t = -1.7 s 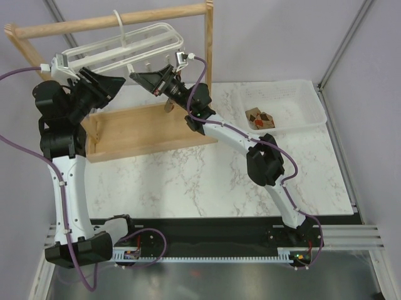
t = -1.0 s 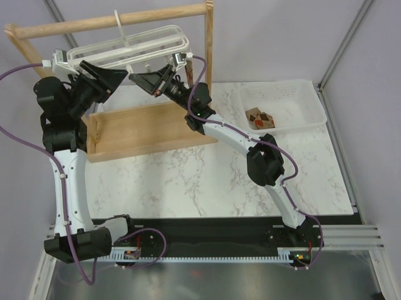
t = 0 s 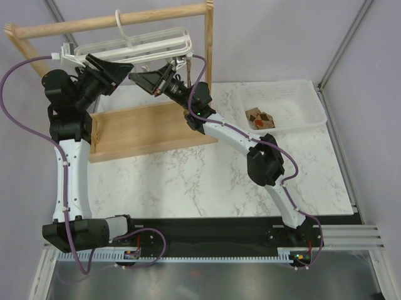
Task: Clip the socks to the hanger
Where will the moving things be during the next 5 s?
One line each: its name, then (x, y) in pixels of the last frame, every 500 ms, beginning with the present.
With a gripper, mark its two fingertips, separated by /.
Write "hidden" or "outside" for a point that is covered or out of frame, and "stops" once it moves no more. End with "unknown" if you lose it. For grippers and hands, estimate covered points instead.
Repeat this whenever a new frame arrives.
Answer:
brown argyle sock: (260, 119) (260, 119) (260, 119) (260, 119) hidden (260, 119) (260, 119) (260, 118) (262, 115) (275, 118) (275, 119)
robot's right gripper: (129, 77)/(129, 78) (130, 77)/(129, 77) (131, 77)/(131, 77) (134, 82)/(134, 84) (145, 100)/(151, 101) (236, 88)/(247, 90) (264, 107)/(276, 111) (260, 116)/(270, 118) (265, 106)/(265, 106) (272, 111)/(275, 112) (272, 97)/(282, 100)

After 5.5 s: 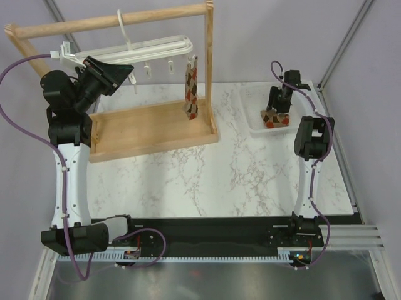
brown argyle sock: (191, 88) (194, 86) (195, 84) (196, 82) (198, 79) (200, 80) stops
brown argyle sock: (275, 119) (271, 118) (262, 110) (254, 102) (213, 113) (166, 118) (152, 113) (147, 112) (147, 114) (146, 112) (146, 108)
robot's right gripper: (267, 111)/(277, 113) (266, 110)/(266, 110) (267, 95)/(267, 95) (260, 83)/(260, 83) (224, 83)/(224, 83) (160, 97)/(160, 97) (149, 87)/(149, 87) (144, 87)/(144, 87) (143, 87)/(143, 87) (142, 85)/(142, 85) (142, 81)/(142, 81)

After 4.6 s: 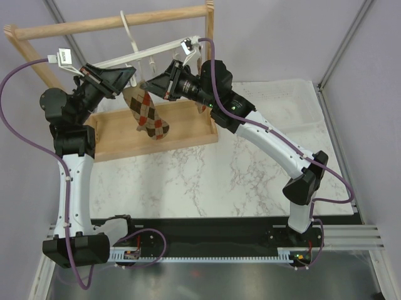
white clip hanger: (138, 53) (139, 53) (140, 53) (139, 52) (134, 52) (126, 51) (129, 50) stops
brown argyle sock: (200, 82) (200, 83) (200, 83) (200, 81) (196, 81) (185, 75) (193, 76) (188, 75) (190, 92) (191, 88) (193, 94)
brown argyle sock: (145, 112) (146, 108) (147, 104) (149, 105) (148, 105) (136, 103) (153, 99) (140, 98) (136, 104) (134, 96) (139, 96)
robot's left gripper: (132, 68)/(134, 68) (133, 68)/(134, 68) (133, 67)/(134, 67) (134, 71)/(138, 69) (134, 83)/(141, 77) (121, 98)/(132, 88) (142, 113)/(155, 105) (195, 148)/(208, 148) (157, 149)/(168, 141) (168, 166)/(173, 164) (171, 171)/(170, 175)
robot's right gripper: (142, 85)/(142, 85) (142, 81)/(142, 81) (143, 76)/(143, 76) (144, 77)/(144, 77) (143, 77)/(149, 78) (144, 90)/(160, 90) (191, 109)/(212, 104) (226, 143)/(247, 140) (252, 152)/(269, 157) (248, 166)/(259, 171) (258, 162)/(266, 166)

